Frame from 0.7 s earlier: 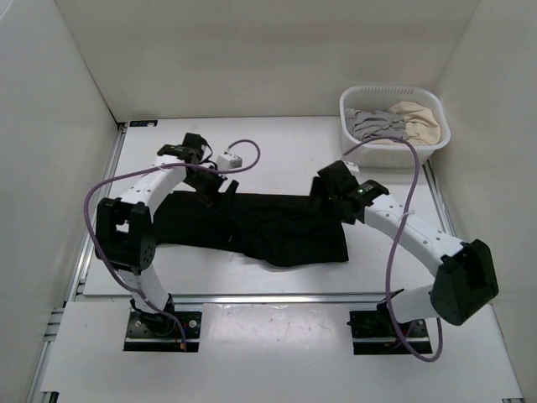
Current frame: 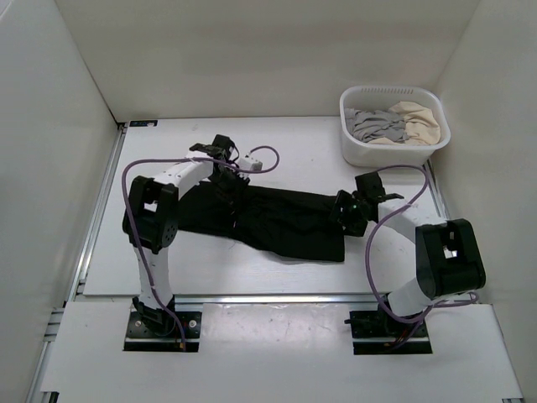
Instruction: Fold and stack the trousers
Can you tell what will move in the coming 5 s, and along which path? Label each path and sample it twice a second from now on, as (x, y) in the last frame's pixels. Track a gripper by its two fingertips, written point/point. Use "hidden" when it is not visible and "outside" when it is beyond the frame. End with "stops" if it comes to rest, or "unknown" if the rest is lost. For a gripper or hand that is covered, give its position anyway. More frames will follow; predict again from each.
black trousers: (262, 220) (265, 217) (297, 211) (331, 204) (287, 213) (271, 212) (269, 212) (270, 211) (270, 210) (266, 216) (265, 221)
robot's left gripper: (239, 211)/(240, 211) (225, 199)/(241, 211) (193, 185)/(213, 197) (228, 205)/(245, 216) (237, 206)/(247, 211) (235, 206)/(240, 208) (209, 198)/(225, 204) (215, 161)/(233, 174) (244, 182)/(251, 188) (234, 176)/(238, 178) (204, 171)/(224, 184)
robot's right gripper: (325, 223)/(342, 232) (335, 229)/(335, 229) (376, 202)/(376, 202) (349, 170)/(349, 170) (274, 200)/(274, 200) (238, 200)/(238, 200) (219, 204)/(239, 198) (269, 192)/(294, 190) (296, 219)/(314, 224) (297, 232)/(300, 234) (297, 215)/(320, 224)

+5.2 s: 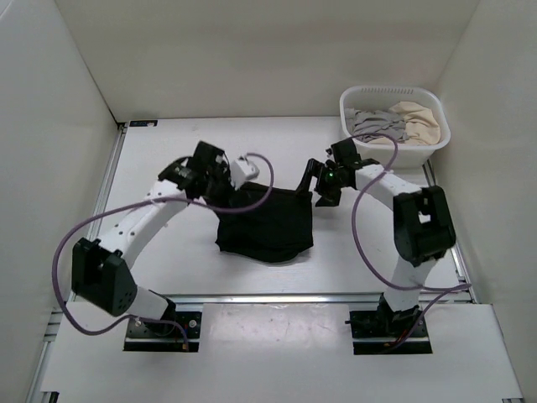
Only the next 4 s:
robot's left gripper: (220, 194)/(234, 214) (223, 239)/(226, 245) (224, 250)/(226, 254) (225, 216)/(236, 232) (225, 219)/(239, 229) (223, 233)/(236, 243) (185, 176)/(208, 188) (120, 215)/(149, 214) (121, 216)/(151, 214)
robot's right gripper: (295, 195)/(315, 204) (300, 203)/(302, 204) (306, 197)/(306, 197) (306, 184)/(323, 194) (306, 229)/(306, 229) (304, 232)/(304, 232) (320, 184)/(348, 194) (367, 195)/(395, 210) (370, 198)/(398, 213)

